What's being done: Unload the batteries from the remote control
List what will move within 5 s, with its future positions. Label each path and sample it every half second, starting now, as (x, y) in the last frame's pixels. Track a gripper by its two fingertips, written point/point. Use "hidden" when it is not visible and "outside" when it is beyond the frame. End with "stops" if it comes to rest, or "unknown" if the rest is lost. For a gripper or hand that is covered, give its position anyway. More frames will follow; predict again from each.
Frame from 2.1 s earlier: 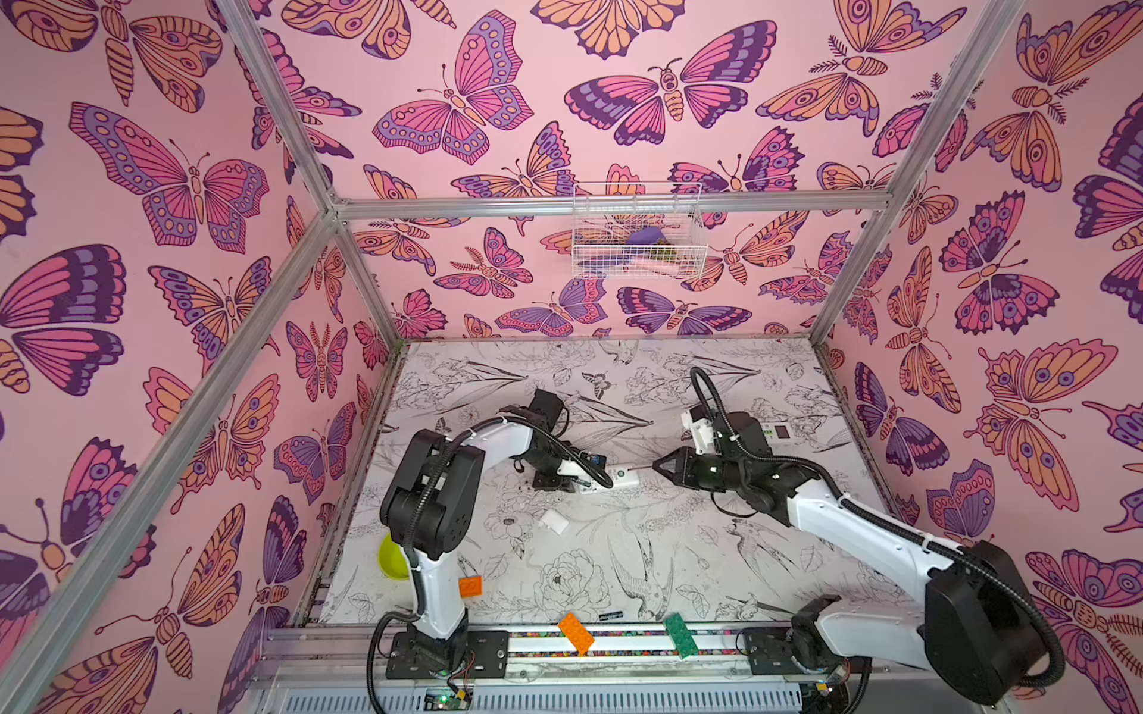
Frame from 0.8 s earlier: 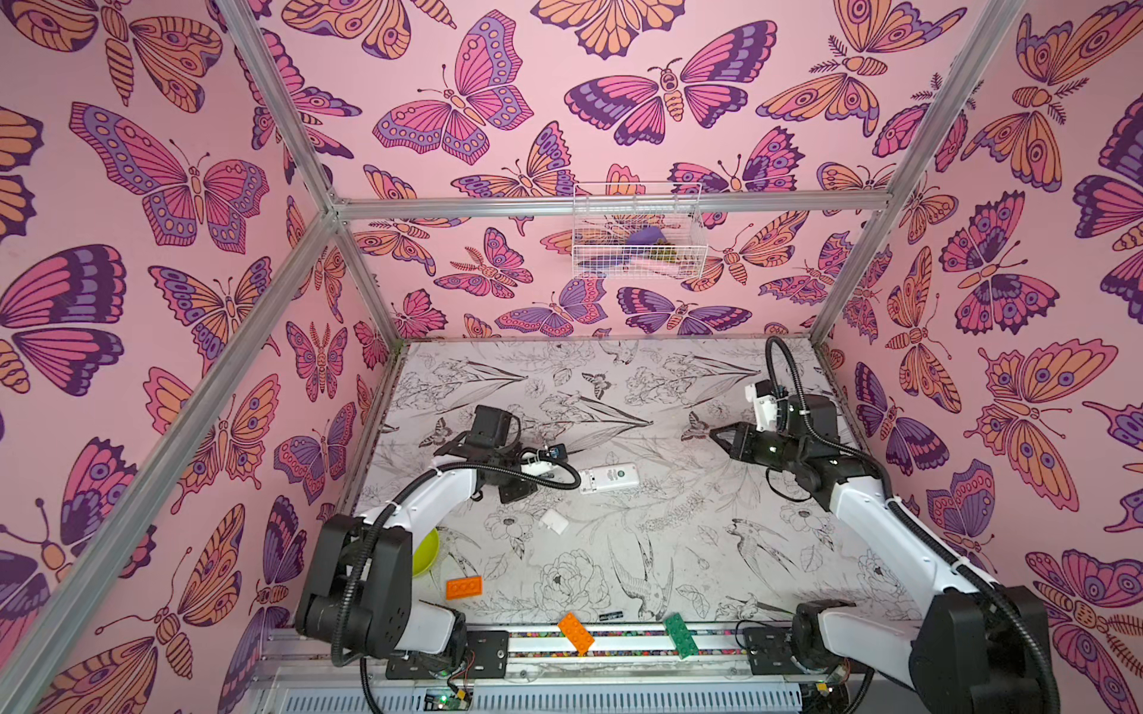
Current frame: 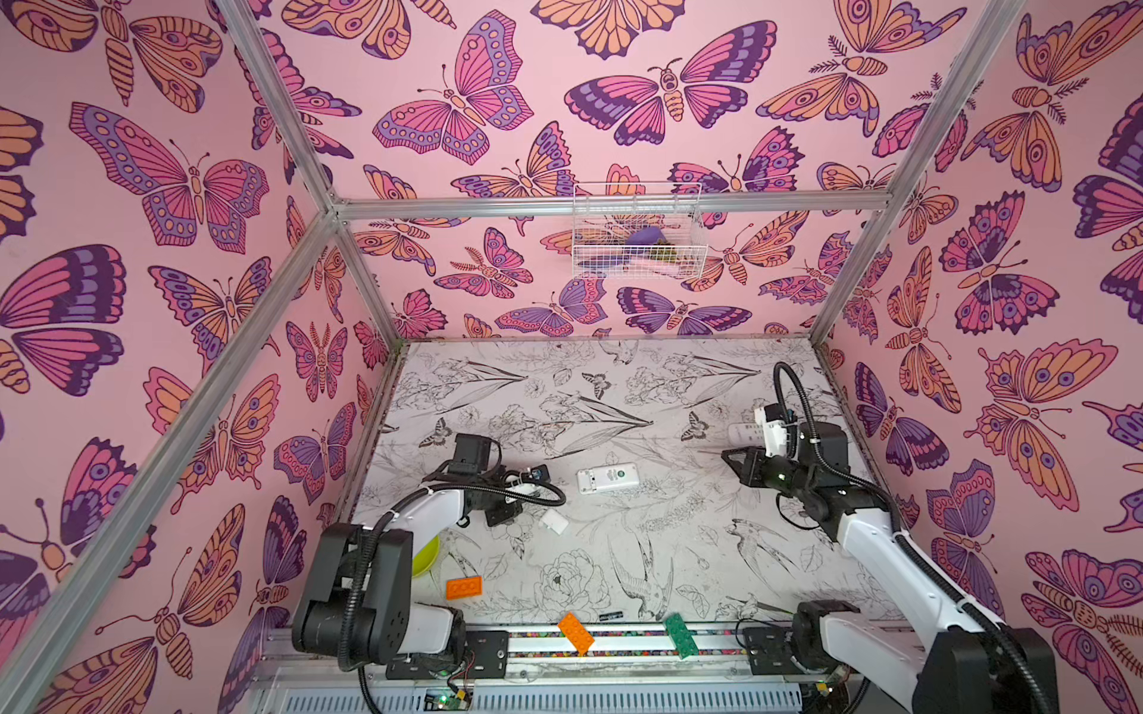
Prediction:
clear-handled screwdriver: (713, 452) (711, 455) (707, 453) (708, 459) (709, 465) (710, 471) (711, 477) (691, 512) (677, 514) stops
robot's left gripper: (523, 495)/(524, 500) (520, 493)/(524, 511) (511, 454)/(526, 491) (491, 401)/(530, 429) (486, 431)/(525, 447) (486, 429)/(525, 446) (486, 430)/(525, 446) (483, 431)/(522, 446) (485, 431)/(524, 447) (502, 431)/(538, 452) (549, 422)/(576, 456)
robot's right gripper: (723, 454)/(728, 454) (722, 458)/(726, 458) (718, 455)/(721, 456) (718, 462)/(722, 465) (717, 467)/(720, 469) (717, 470)/(721, 474) (719, 476)/(727, 482) (724, 478)/(734, 487) (730, 469)/(745, 478) (745, 447)/(783, 455) (759, 458)/(804, 460)

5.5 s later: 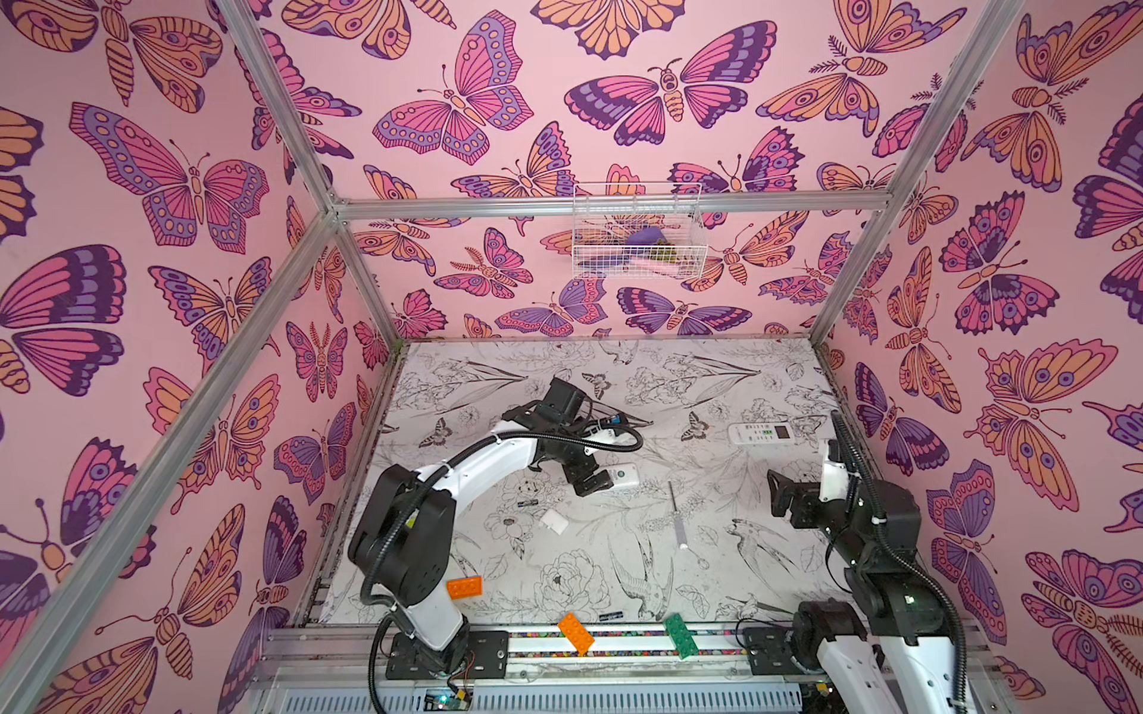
white remote control with open battery bay: (607, 478) (607, 478) (607, 478) (609, 477) (578, 467) (517, 458) (500, 459) stops
robot's left gripper: (594, 446)/(610, 485) (602, 454)/(616, 491) (601, 462)/(611, 489) (601, 466)/(609, 487) (577, 459)/(588, 478) (505, 448)/(523, 460) (484, 446)/(516, 459) (478, 441)/(516, 458) (462, 446)/(502, 455) (467, 434)/(507, 444) (472, 432)/(512, 444)
robot's right gripper: (770, 472)/(820, 471) (772, 474)/(824, 474) (771, 474)/(823, 474) (774, 472)/(825, 473) (774, 471)/(826, 473) (774, 471)/(826, 473) (776, 471)/(828, 473) (777, 471)/(829, 473) (784, 468)/(834, 483) (775, 459)/(821, 480) (756, 448)/(794, 475)

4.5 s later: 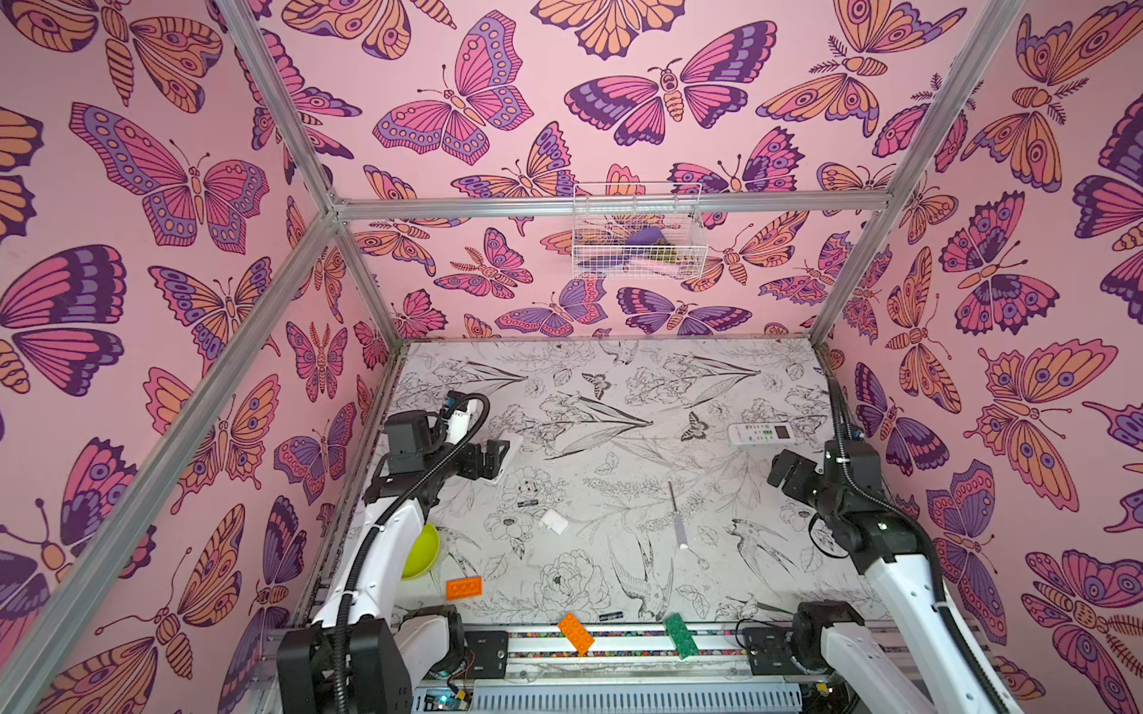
white remote control with display and green buttons: (761, 434) (761, 434) (761, 434) (759, 432) (747, 424) (732, 419) (718, 418) (704, 418) (658, 426) (631, 455) (633, 468)
robot's left gripper: (467, 434)/(507, 444) (472, 432)/(512, 444) (483, 430)/(522, 447) (485, 431)/(525, 450) (485, 429)/(524, 448) (482, 428)/(522, 446) (480, 426)/(521, 444) (480, 428)/(520, 446) (485, 433)/(524, 457) (512, 416)/(537, 459) (554, 403)/(544, 456)
robot's right gripper: (775, 459)/(821, 480) (756, 448)/(794, 475) (744, 436)/(780, 463) (742, 422)/(775, 448) (729, 408)/(764, 429) (710, 412)/(743, 423) (708, 420)/(733, 426) (705, 428)/(727, 432) (650, 439)/(668, 430) (629, 475)/(638, 456) (640, 490)/(647, 468)

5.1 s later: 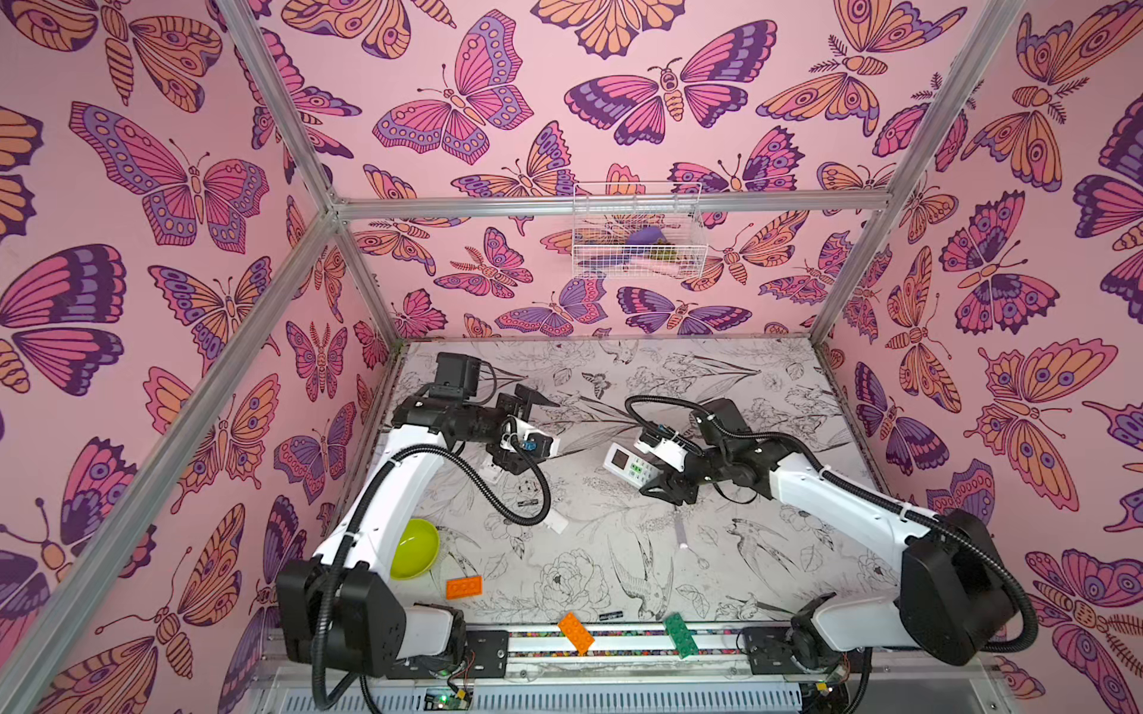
white remote control with display and green buttons: (634, 469) (628, 472) (609, 476) (594, 481) (592, 484) (588, 483) (590, 449) (594, 445) (603, 458) stops
white battery cover: hidden hidden hidden hidden hidden hidden (614, 434) (615, 443) (624, 455) stops
robot's left gripper: (557, 406)/(544, 457) (570, 436)/(554, 478) (575, 443)/(560, 477) (577, 463)/(568, 481) (575, 469)/(571, 477) (567, 474)/(564, 481) (565, 439)/(567, 448) (579, 458)/(584, 460) (585, 473)/(590, 474) stops
robot's right gripper: (641, 491)/(647, 469) (637, 488)/(640, 464) (618, 497)/(619, 474) (601, 501)/(602, 478) (600, 504)/(600, 481) (618, 499)/(626, 455) (660, 446)/(694, 424) (669, 437)/(706, 431) (652, 453)/(678, 455) (630, 465)/(647, 464) (625, 456)/(636, 455)

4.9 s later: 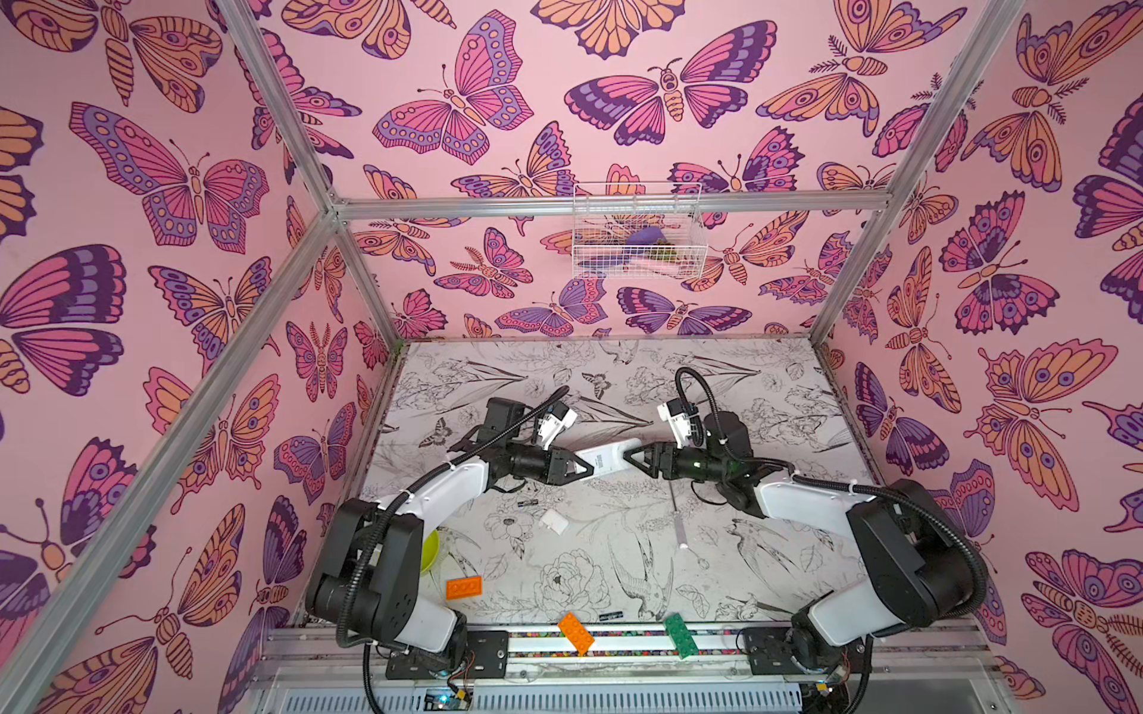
white battery cover: (632, 452) (629, 448) (627, 448) (630, 451) (628, 450) (630, 453) (675, 450) (738, 448) hidden hidden hidden
robot's right gripper: (624, 456)/(636, 455) (622, 453)/(631, 453) (624, 451)/(630, 451) (628, 456)/(635, 456) (627, 460)/(633, 460) (623, 463)/(624, 463) (657, 449)/(659, 448) (744, 446)/(748, 447) (772, 463)/(776, 464) (774, 470)/(779, 470) (770, 475)/(778, 475)

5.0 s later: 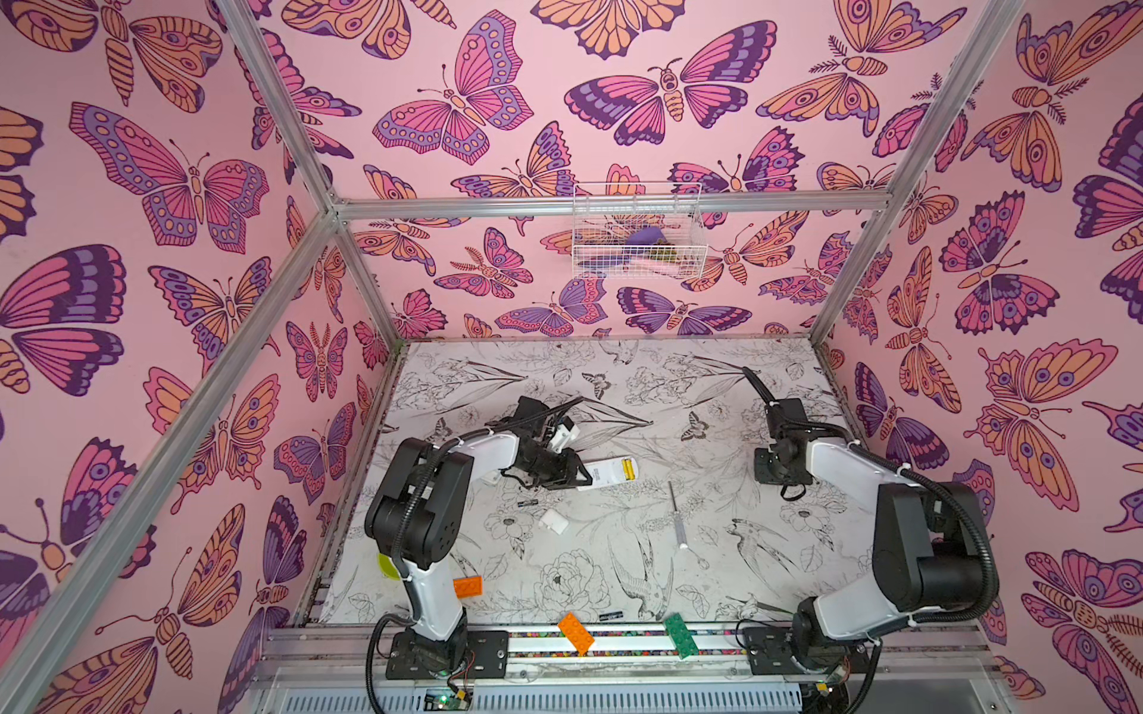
clear-handled screwdriver: (677, 514) (677, 514) (677, 514) (677, 514) (677, 514) (677, 514) (676, 514) (671, 510) (657, 499) (647, 491) (648, 489)
robot's left gripper: (581, 484)/(592, 482) (566, 481)/(583, 478) (551, 466)/(576, 470) (550, 468)/(578, 483) (555, 467)/(581, 495) (551, 459)/(577, 489) (549, 458)/(576, 488) (554, 453)/(581, 484) (535, 441)/(563, 461) (548, 449)/(567, 463) (557, 454)/(572, 457)
robot's right gripper: (770, 475)/(778, 475) (765, 477)/(775, 477) (752, 472)/(767, 473) (704, 484)/(724, 484) (682, 522)/(701, 521) (678, 528)/(695, 527) (675, 533)/(690, 532) (682, 531)/(687, 530) (665, 504)/(670, 501) (644, 500)/(647, 494) (640, 483)/(642, 476)

